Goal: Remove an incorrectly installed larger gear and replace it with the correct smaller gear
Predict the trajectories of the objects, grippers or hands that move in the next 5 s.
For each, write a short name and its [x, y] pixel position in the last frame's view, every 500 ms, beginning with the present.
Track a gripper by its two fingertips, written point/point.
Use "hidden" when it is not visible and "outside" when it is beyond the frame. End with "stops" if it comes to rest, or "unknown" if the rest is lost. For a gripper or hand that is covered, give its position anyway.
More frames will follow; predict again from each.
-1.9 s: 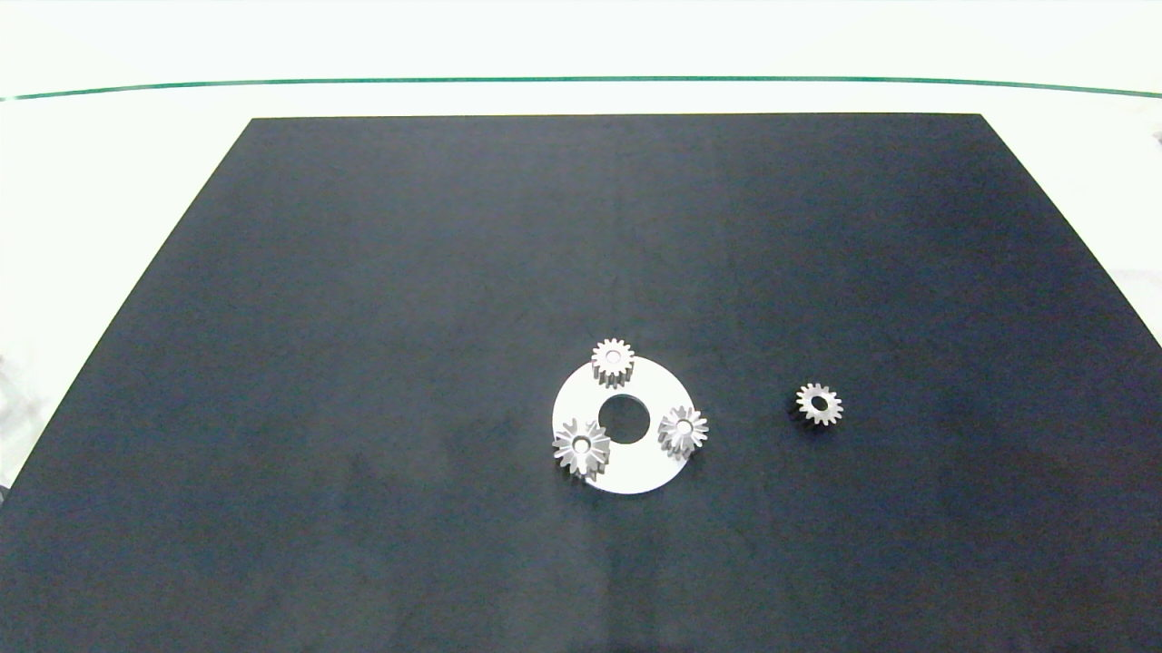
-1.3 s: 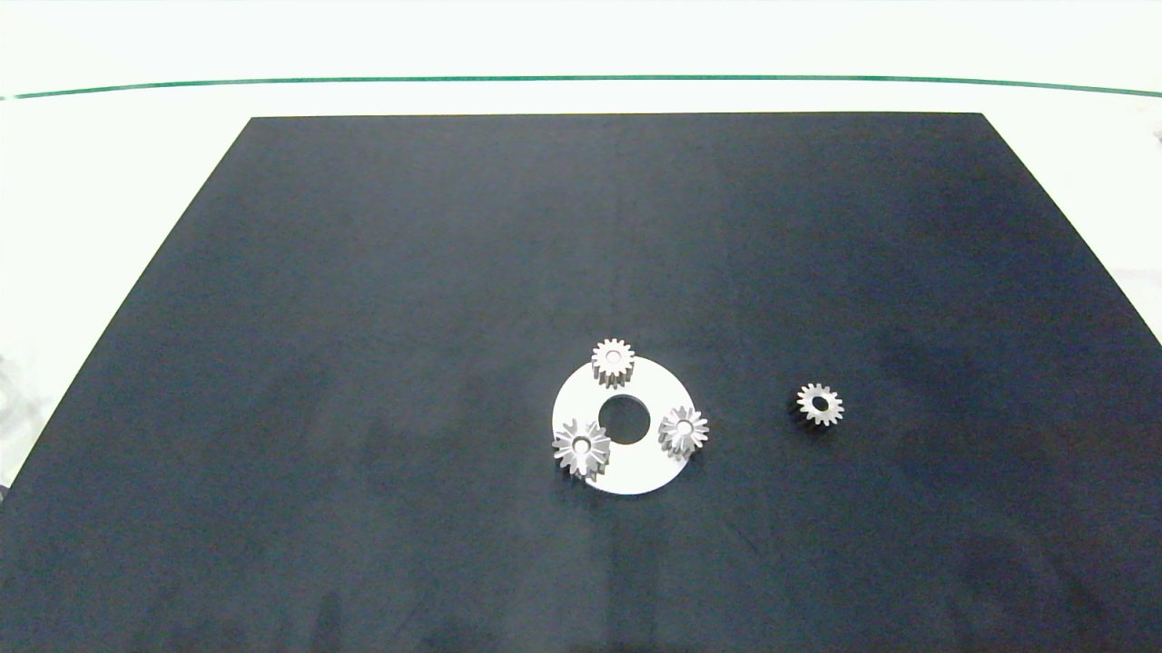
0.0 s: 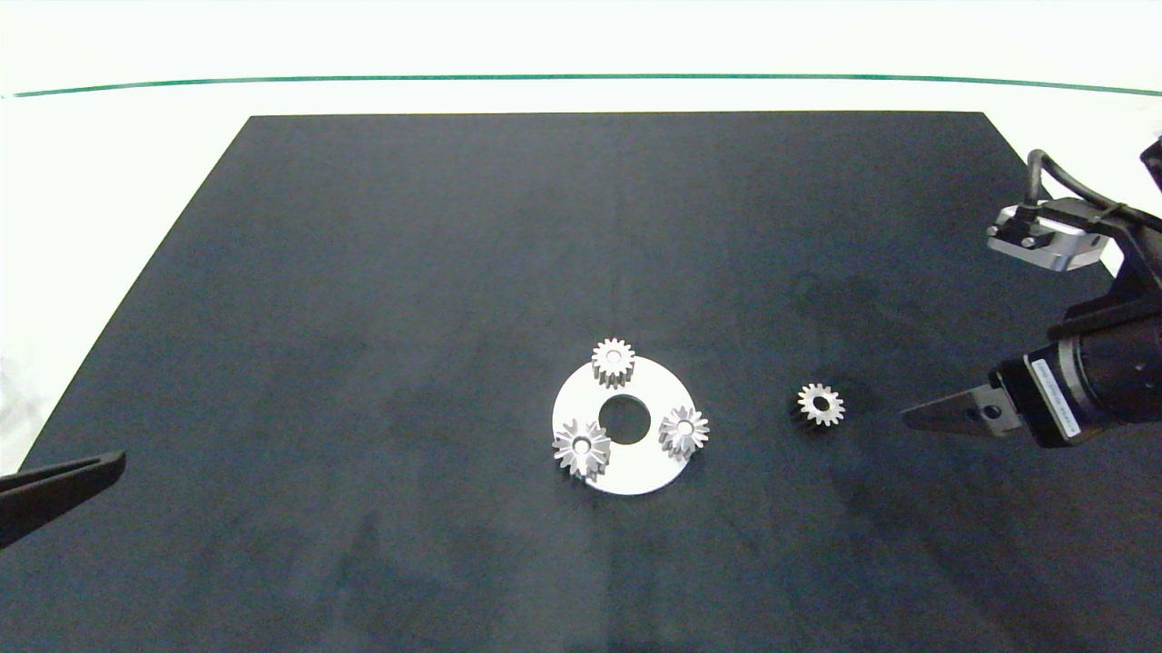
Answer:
robot's left gripper: outside/[108, 455] outside/[132, 459] [4, 393]/[140, 462] [3, 385]/[140, 453] [8, 394]/[144, 462] [14, 408]/[148, 477] [12, 413]/[147, 483] [11, 428]/[144, 502] [7, 434]/[140, 509] [7, 437]/[140, 513] [4, 452]/[137, 531]
robot's right gripper: [909, 408]/[1002, 371] [836, 402]/[920, 366] [799, 420]/[877, 382] [779, 408]/[857, 373] [778, 409]/[844, 378] [783, 410]/[836, 384] [790, 413]/[831, 391] [797, 411]/[826, 396] [805, 413]/[823, 404] [808, 417]/[823, 408] [816, 391]/[831, 382]

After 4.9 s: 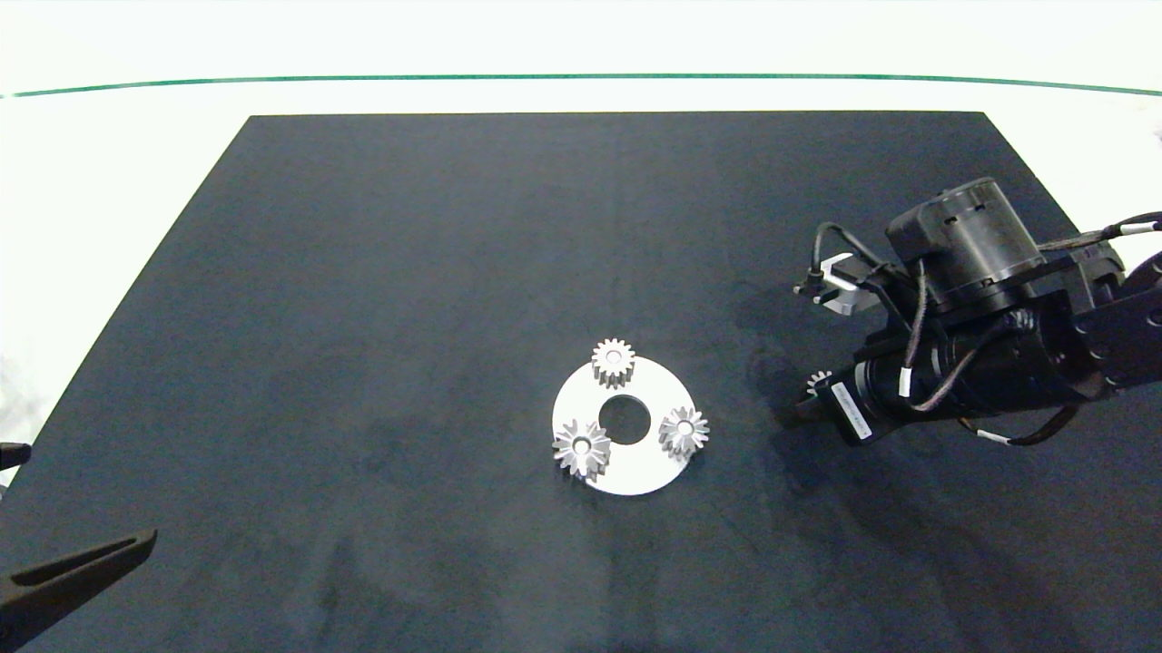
small silver gear: [826, 390] [833, 382] [837, 383] [840, 389] [879, 372] [900, 361] [911, 357] [936, 355] [961, 353] [975, 352] [982, 352]
robot's left gripper: [8, 452]/[140, 530] outside/[127, 533] outside/[128, 539] [116, 446]/[210, 580] [246, 435]/[332, 555] [323, 442]/[402, 546] [405, 422]/[489, 507] [478, 415]/[565, 500] [509, 418]/[592, 496] [529, 411]/[611, 484] [539, 413]/[620, 486]
robot's right gripper: [812, 397]/[827, 389] [823, 382]/[838, 374] [820, 391]/[836, 382] [825, 397]/[840, 388] [858, 378]/[875, 370] [883, 367]/[901, 360] [891, 362]/[909, 356] [916, 360]/[935, 356] [940, 357]/[959, 353] [960, 359]/[980, 356] [967, 358]/[987, 355]

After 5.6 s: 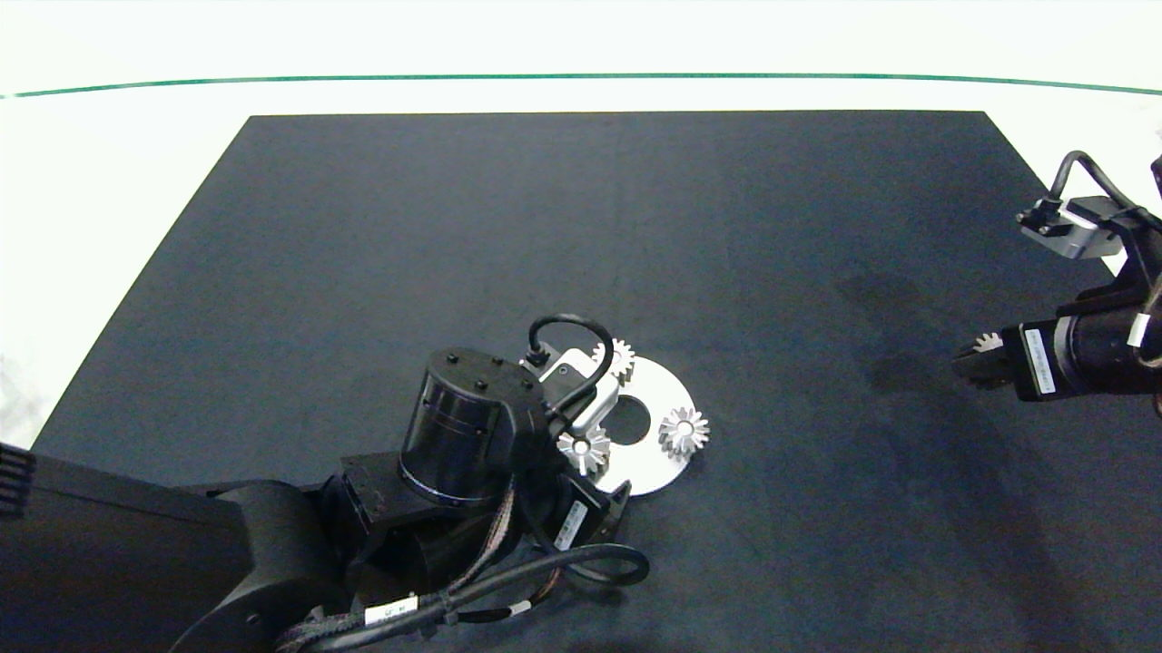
small silver gear: [991, 352] [991, 352] [991, 354] [992, 354] [993, 355] [993, 355] [993, 355] [992, 357] [976, 355] [921, 349] [831, 356]
large silver gear: [581, 450] [581, 450] [581, 450] [580, 449] [580, 447] [577, 445] [548, 431] [489, 410] [412, 395] [359, 403] [348, 406]
robot's left gripper: [547, 416]/[617, 478] [554, 418]/[613, 469] [558, 426]/[604, 465] [565, 430]/[598, 458] [569, 435]/[595, 457] [566, 428]/[593, 450] [552, 426]/[579, 449] [478, 401]/[506, 421] [399, 385]/[427, 401] [311, 378]/[397, 420] [251, 375]/[344, 410]
robot's right gripper: [971, 357]/[991, 354] [971, 357]/[991, 354] [971, 358]/[991, 355] [970, 359]/[990, 356] [971, 359]/[991, 356] [971, 360]/[991, 357] [970, 360]/[990, 357] [972, 363]/[992, 360] [961, 362]/[980, 358] [898, 356]/[916, 350] [815, 360]/[830, 350]

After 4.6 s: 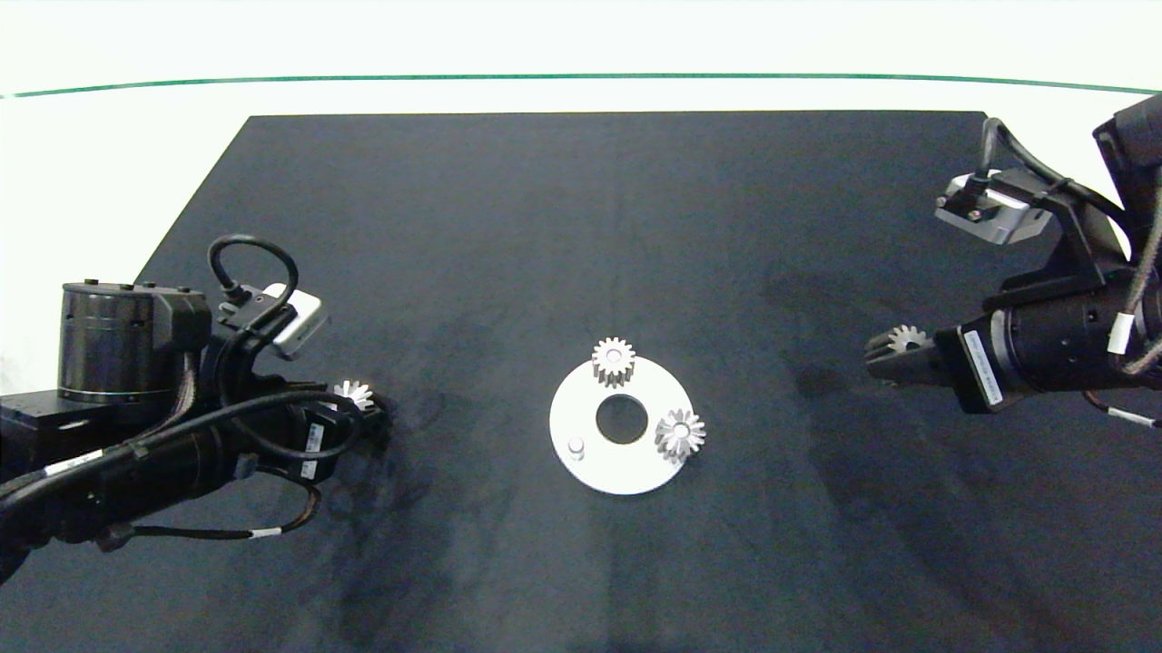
small silver gear: [908, 348] [812, 358] [735, 380] [659, 403] hidden hidden hidden hidden hidden hidden [615, 444]
robot's left gripper: [301, 379]/[388, 419] [230, 374]/[328, 408] [94, 354]/[219, 376] outside/[124, 336] outside/[63, 319] outside/[53, 326] outside/[50, 330] outside/[47, 334] outside/[46, 337] outside/[48, 341] outside/[50, 346]
robot's right gripper: [883, 354]/[900, 347] [795, 367]/[810, 355] [710, 391]/[724, 377] [646, 406]/[660, 390] [594, 435]/[607, 418] [584, 455]/[596, 438] [580, 469]/[592, 452] [582, 471]/[595, 454] [608, 498]/[619, 479] [615, 492]/[628, 472] [601, 449]/[616, 431]

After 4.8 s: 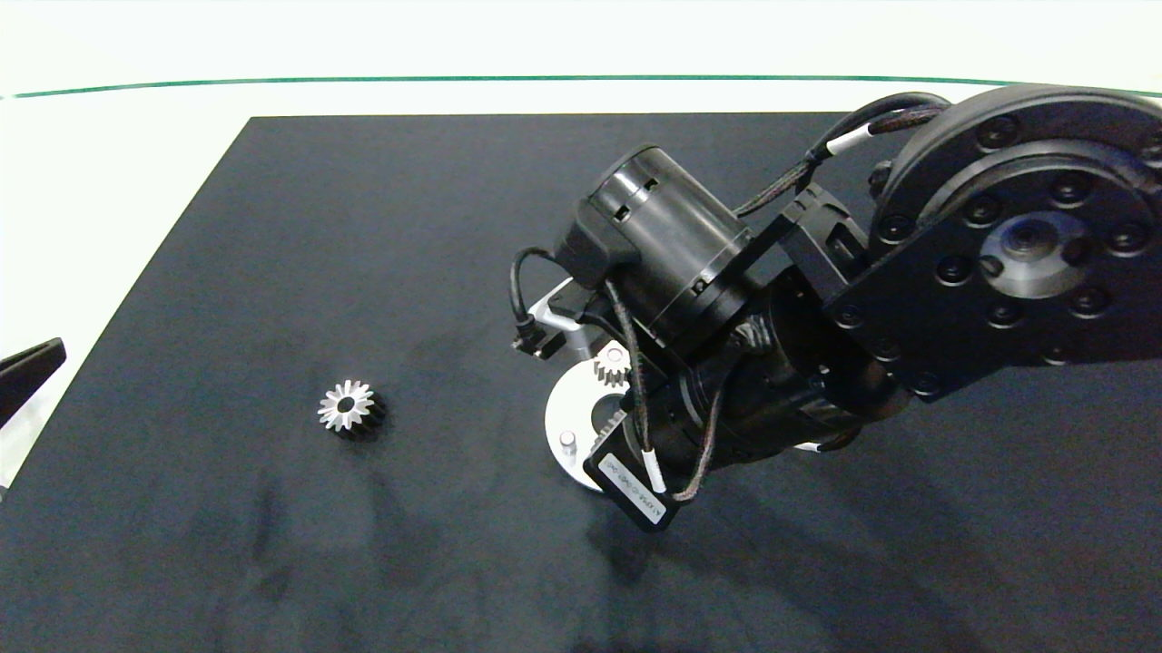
small silver gear: [617, 441] [613, 448] [608, 456] [603, 503] [629, 535] [650, 554] [654, 553] hidden [641, 526] [641, 526] hidden
robot's right gripper: [611, 456]/[626, 437] [594, 438]/[610, 421] [597, 464]/[613, 447] [601, 516]/[615, 496] [643, 566]/[656, 544] [653, 566]/[665, 543] [663, 571]/[675, 550] [643, 607]/[706, 500] [633, 590]/[699, 484] [610, 572]/[682, 471] [602, 578]/[673, 482]

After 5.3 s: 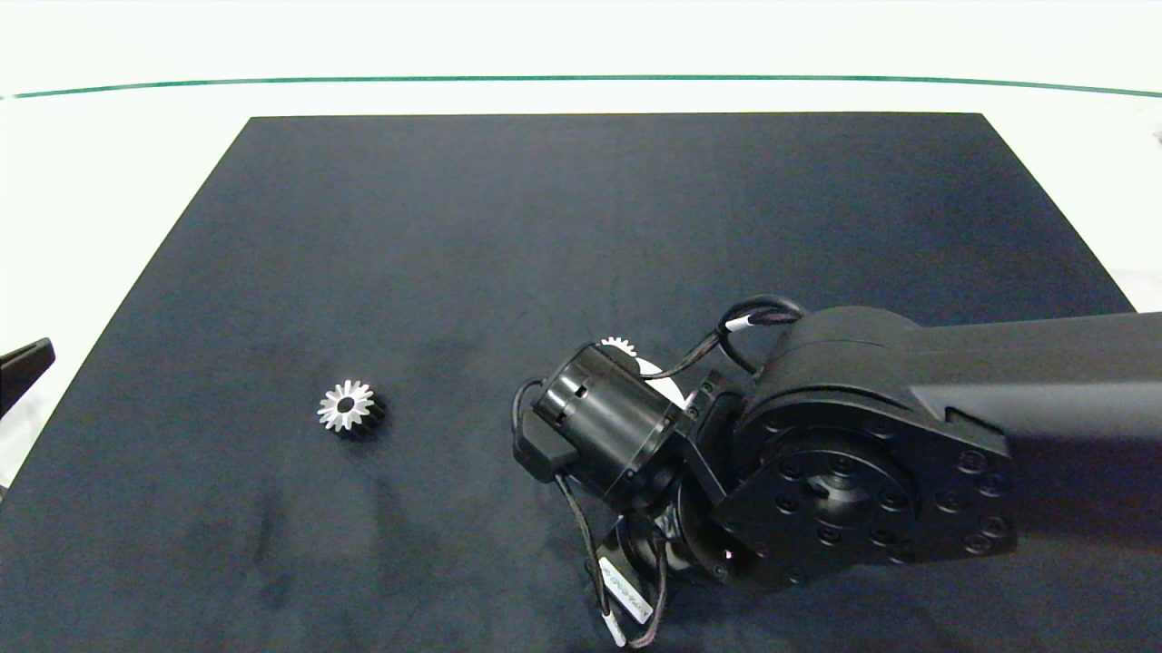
robot's left gripper: outside/[36, 344] outside/[33, 344] outside/[29, 343] outside/[27, 343] outside/[23, 342] outside/[20, 341] outside/[16, 341] outside/[18, 346] outside/[18, 348] stops
robot's right gripper: [602, 570]/[668, 487] [602, 570]/[659, 502] [603, 549]/[649, 499] [618, 540]/[652, 503] [629, 536]/[649, 513] [627, 510]/[646, 491] [602, 454]/[622, 436] [576, 441]/[596, 424] [554, 435]/[574, 419] stops

